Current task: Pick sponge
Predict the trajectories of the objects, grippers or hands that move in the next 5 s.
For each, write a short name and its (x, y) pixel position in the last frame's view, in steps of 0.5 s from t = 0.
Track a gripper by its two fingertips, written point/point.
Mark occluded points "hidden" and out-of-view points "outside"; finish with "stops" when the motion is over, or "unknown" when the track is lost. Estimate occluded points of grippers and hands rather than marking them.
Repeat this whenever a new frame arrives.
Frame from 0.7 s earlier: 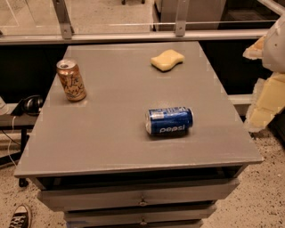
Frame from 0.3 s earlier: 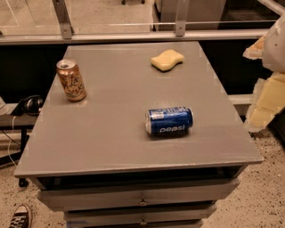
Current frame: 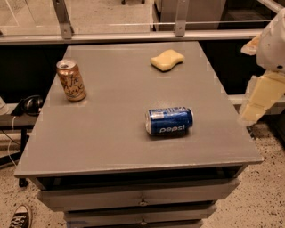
yellow sponge: (167, 60) (167, 60) (167, 60) (167, 60) (167, 60) (167, 60) (167, 60) (167, 60) (167, 60) (166, 56) (165, 45)
robot gripper: (243, 123)/(242, 50) (221, 92)/(232, 29) (204, 70)/(224, 22) (190, 57)/(215, 23) (176, 55)/(203, 28) (171, 61)/(195, 36) (165, 68)/(187, 43) (164, 71)/(182, 48) (165, 71)/(177, 53) (166, 66)/(174, 51) (166, 56)/(174, 39)

